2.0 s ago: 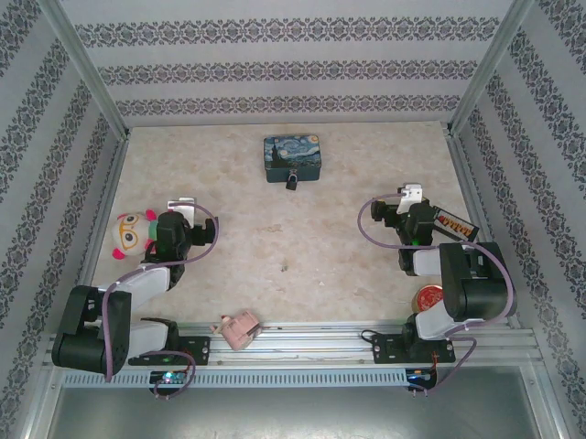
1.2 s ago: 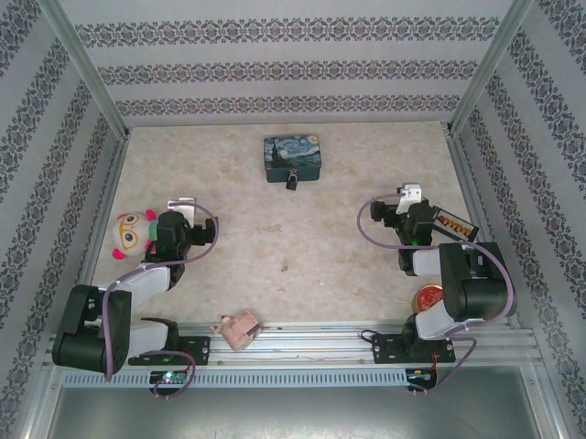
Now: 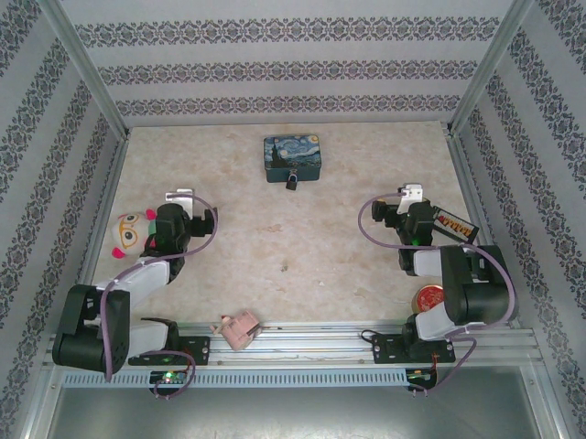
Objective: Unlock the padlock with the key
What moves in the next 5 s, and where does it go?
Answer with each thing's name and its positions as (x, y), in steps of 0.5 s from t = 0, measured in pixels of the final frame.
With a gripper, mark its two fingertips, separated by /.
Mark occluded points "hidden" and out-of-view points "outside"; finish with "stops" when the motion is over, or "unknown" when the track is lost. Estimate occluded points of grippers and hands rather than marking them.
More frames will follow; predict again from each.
Starry Night tin box: (292, 158) (292, 158) (292, 158) (292, 158) (294, 158) (297, 171) (301, 209) (300, 219) (299, 208) stops
black padlock: (292, 182) (292, 182) (292, 182) (292, 182) (292, 182) (295, 192) (299, 232) (300, 243) (300, 235) stops
robot's left gripper: (178, 207)/(210, 208) (179, 178)/(211, 176) (223, 150)/(248, 145) (256, 160)/(279, 153) (266, 162)/(280, 158) (270, 173)/(278, 171) (274, 211)/(281, 210) (273, 223)/(281, 221) (269, 214)/(283, 211) (260, 211)/(287, 206) (223, 207)/(251, 198)
robot's right gripper: (381, 198)/(412, 198) (389, 174)/(421, 180) (343, 152)/(369, 161) (320, 153)/(341, 162) (313, 156)/(324, 162) (317, 170)/(325, 174) (323, 208)/(331, 212) (322, 218)/(332, 222) (314, 205)/(330, 212) (321, 207)/(343, 214) (309, 242)/(329, 244)

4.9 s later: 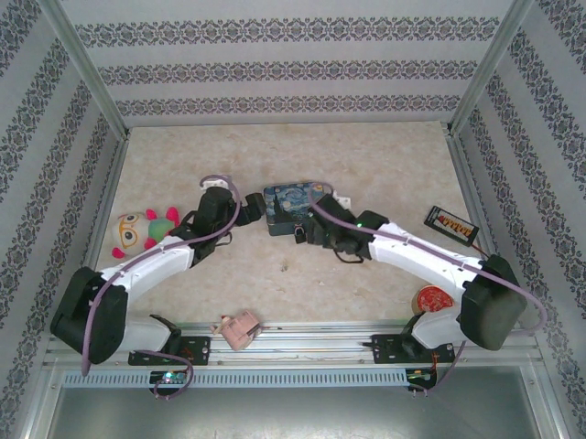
small metal key: (284, 265) hidden hidden hidden hidden hidden hidden hidden hidden hidden (310, 221)
robot's left gripper: (231, 206)/(259, 199) (205, 211)/(232, 199) (206, 214)/(233, 202) (209, 214)/(235, 203) (209, 214)/(235, 203) (209, 215)/(235, 203) (208, 214)/(234, 202) (208, 214)/(234, 202) (213, 204)/(239, 197) (234, 186)/(255, 194) (283, 199)/(294, 225)
robot's right gripper: (316, 232)/(335, 235) (282, 260)/(301, 261) (279, 266)/(291, 267) (289, 270)/(295, 271) (288, 267)/(295, 268) (285, 266)/(295, 266) (285, 265)/(293, 265) (288, 262)/(289, 262) (302, 255)/(302, 255) (316, 229)/(317, 229) (314, 217)/(315, 217)

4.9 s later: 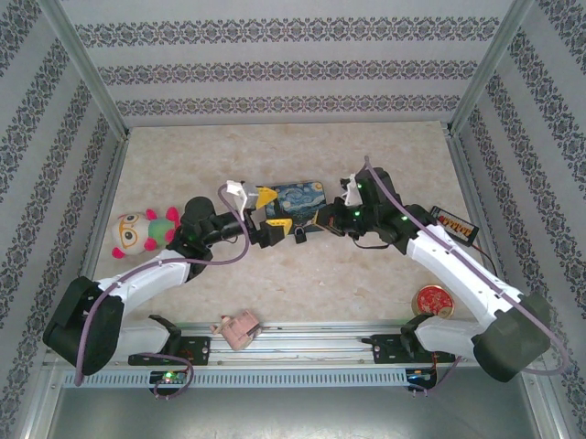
small metal key: (311, 222) (307, 215) (304, 211) (304, 211) (304, 211) (304, 211) (305, 211) (304, 210) (304, 210) (302, 213) (296, 221)
robot's left gripper: (277, 196)/(291, 221) (297, 211)/(302, 229) (301, 212)/(304, 223) (304, 215)/(304, 217) (304, 216)/(305, 216) (303, 211)/(306, 221) (304, 209)/(308, 222) (305, 209)/(309, 220) (307, 211)/(308, 215) (306, 217)/(306, 217) (295, 224)/(295, 224)
robot's right gripper: (314, 221)/(315, 221) (311, 210)/(311, 211) (309, 209)/(310, 209) (309, 208)/(309, 209) (308, 208)/(309, 208) (308, 208)/(309, 208) (308, 208)/(309, 208) (307, 206)/(307, 206) (306, 206)/(306, 206) (307, 205)/(312, 208) (318, 204)/(324, 201)

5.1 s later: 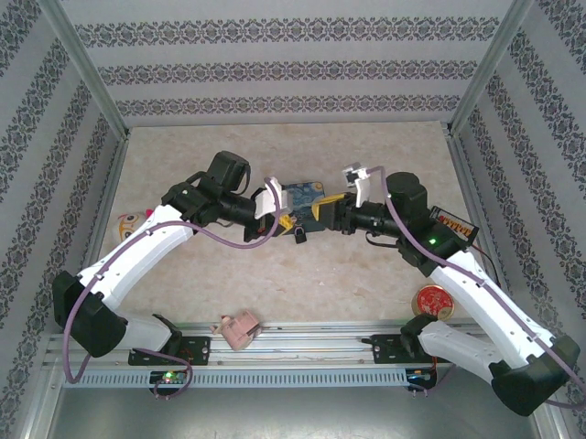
small metal key: (295, 222) (288, 228) (287, 228) (295, 219) (302, 209) (308, 200) (308, 190) (303, 188) stops
robot's left gripper: (291, 228)/(291, 228) (286, 238)/(286, 238) (286, 238)/(286, 238) (286, 238)/(286, 238) (286, 219)/(287, 245) (275, 184)/(288, 202) (292, 179)/(295, 187) (296, 182)/(297, 188) (297, 184)/(298, 188) stops
robot's right gripper: (312, 208)/(319, 204) (287, 227)/(293, 220) (287, 230)/(290, 226) (289, 227)/(289, 226) (300, 218)/(300, 218) (312, 200)/(312, 200) (313, 190)/(314, 190) (310, 191)/(311, 191) stops

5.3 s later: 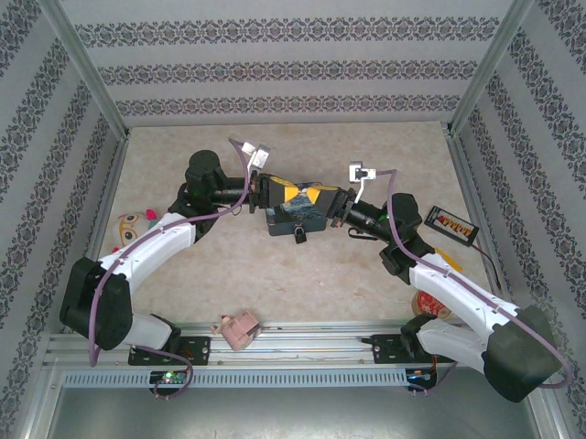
small metal key: (301, 188) (313, 199) (309, 212) (297, 217) (297, 217) (297, 216) (298, 215) (298, 215) (304, 219) (316, 230) (329, 241)
robot's left gripper: (297, 191)/(297, 191) (295, 199)/(295, 199) (296, 212)/(296, 212) (295, 214)/(295, 214) (296, 215)/(296, 215) (296, 215)/(296, 215) (296, 215)/(296, 215) (296, 214)/(296, 214) (297, 210)/(298, 213) (275, 178)/(293, 200) (264, 210)/(290, 214)
robot's right gripper: (308, 191)/(308, 191) (317, 201)/(324, 197) (313, 213)/(318, 207) (299, 217)/(301, 213) (297, 219)/(299, 216) (297, 219)/(298, 217) (298, 219)/(299, 216) (298, 220)/(299, 218) (300, 219)/(301, 218) (321, 217)/(321, 216) (334, 245)/(334, 245)

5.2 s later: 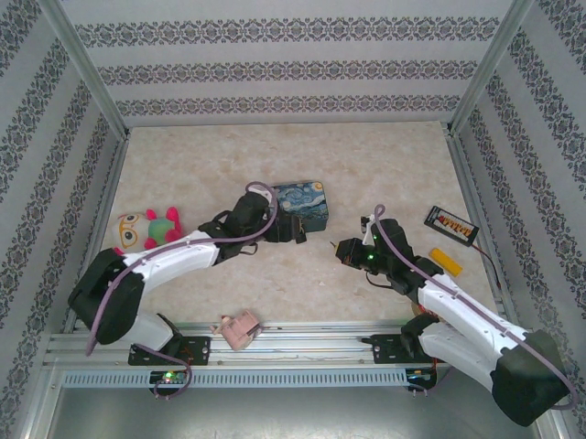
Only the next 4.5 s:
Starry Night tin box: (297, 209) (304, 203) (308, 199) (308, 198) (307, 196) (307, 195) (307, 194) (307, 196) (305, 204) (303, 206)
black padlock: (300, 235) (306, 229) (309, 225) hidden hidden hidden hidden hidden hidden hidden
small metal key: (334, 245) (338, 245) (341, 245) (343, 244) (345, 243) (346, 241) (345, 241) (343, 238) (333, 236) (326, 230)
robot's left gripper: (269, 222)/(296, 224) (283, 223)/(309, 223) (283, 228)/(308, 229) (296, 224)/(315, 227) (292, 217)/(310, 220) (292, 221)/(309, 224) (296, 220)/(309, 222) (301, 219)/(309, 221) (292, 231)/(300, 230) (297, 235)/(306, 234)
robot's right gripper: (336, 249)/(337, 249) (339, 251)/(339, 252) (345, 248)/(345, 249) (350, 245)/(351, 246) (350, 247)/(350, 247) (348, 245)/(349, 245) (347, 244)/(347, 244) (345, 239)/(345, 240) (337, 242)/(337, 243) (325, 235)/(326, 235)

